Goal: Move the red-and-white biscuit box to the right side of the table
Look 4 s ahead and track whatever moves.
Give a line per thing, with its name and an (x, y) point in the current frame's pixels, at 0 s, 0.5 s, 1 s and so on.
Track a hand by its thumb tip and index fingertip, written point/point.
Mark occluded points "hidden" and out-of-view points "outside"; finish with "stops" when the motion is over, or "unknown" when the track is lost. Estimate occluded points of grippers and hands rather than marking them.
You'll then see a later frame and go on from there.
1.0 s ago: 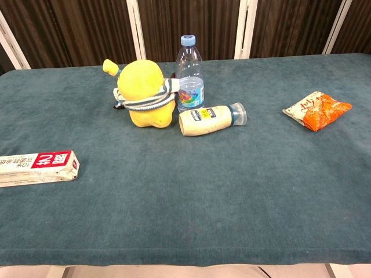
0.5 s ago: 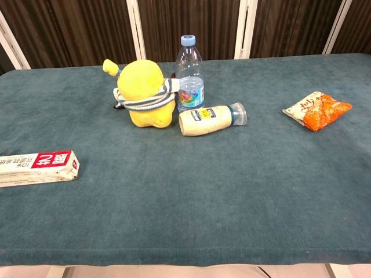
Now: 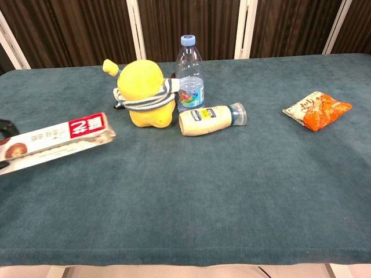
long red-and-white box: (56, 143) (100, 136) (121, 126) (118, 127) (131, 126) (223, 117) (303, 138) (303, 147) (303, 147)
left robot hand: (9, 164)/(18, 134) (78, 148)/(92, 119) (98, 139)/(110, 109) (96, 140)/(109, 111) (89, 141)/(119, 80) (33, 83)/(20, 37) outside outside outside
right robot hand: outside (292, 101)/(263, 46) (198, 125)/(165, 78) (179, 126)/(167, 101) (190, 123)/(180, 100) (282, 120)/(271, 94) (370, 150)/(362, 125) (357, 108)/(370, 67) outside

